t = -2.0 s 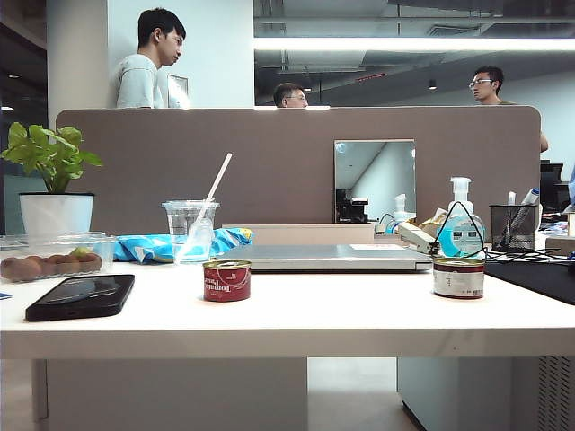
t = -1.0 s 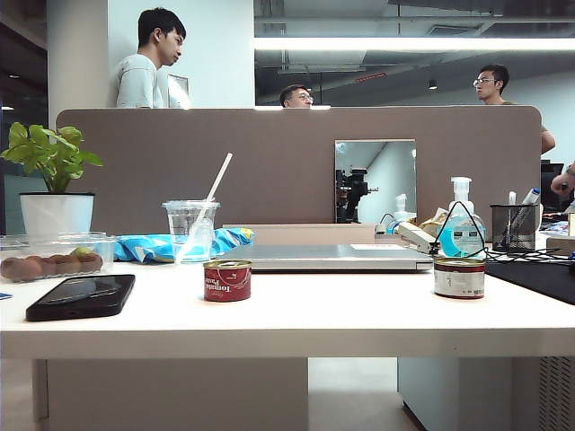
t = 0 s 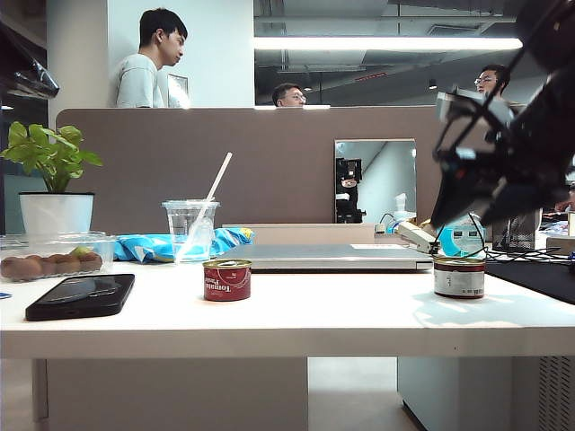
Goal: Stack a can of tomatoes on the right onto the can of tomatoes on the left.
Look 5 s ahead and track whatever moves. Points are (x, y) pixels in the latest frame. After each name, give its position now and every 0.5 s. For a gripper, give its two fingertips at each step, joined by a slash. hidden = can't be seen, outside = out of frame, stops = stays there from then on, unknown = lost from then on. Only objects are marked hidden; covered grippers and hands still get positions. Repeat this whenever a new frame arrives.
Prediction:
tomato can with white label: (458, 277) (457, 278) (444, 272) (378, 241) (252, 212) (228, 240) (232, 240) (229, 229) (227, 241) (228, 246) (228, 247)
robot's left gripper: (55, 93)/(55, 93) (51, 98)/(51, 98) (53, 96)/(53, 96) (54, 96)/(54, 96) (48, 103)/(48, 103) (39, 114)/(39, 114) stops
robot's right gripper: (436, 222)/(485, 219) (424, 262)/(477, 255) (431, 277)/(467, 271) (347, 223)/(375, 220) (231, 202)/(261, 201) (213, 240)/(244, 237) (210, 243)/(241, 239) (206, 226)/(237, 222) (207, 243)/(238, 238) (204, 248)/(242, 242) (194, 221)/(246, 216)

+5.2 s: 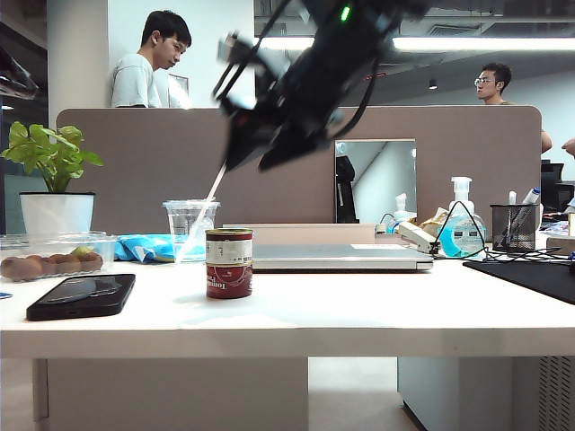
robot's left gripper: (33, 95)/(33, 95) (25, 92)/(25, 92) (25, 92)/(25, 92) (25, 92)/(25, 92) (25, 92)/(25, 92) (25, 93)/(25, 93) (25, 93)/(25, 93) (25, 93)/(25, 93) (25, 93)/(25, 93) (7, 88)/(7, 88) outside
robot's right gripper: (214, 177)/(258, 175) (304, 29)/(306, 29) outside outside outside outside outside outside outside stops

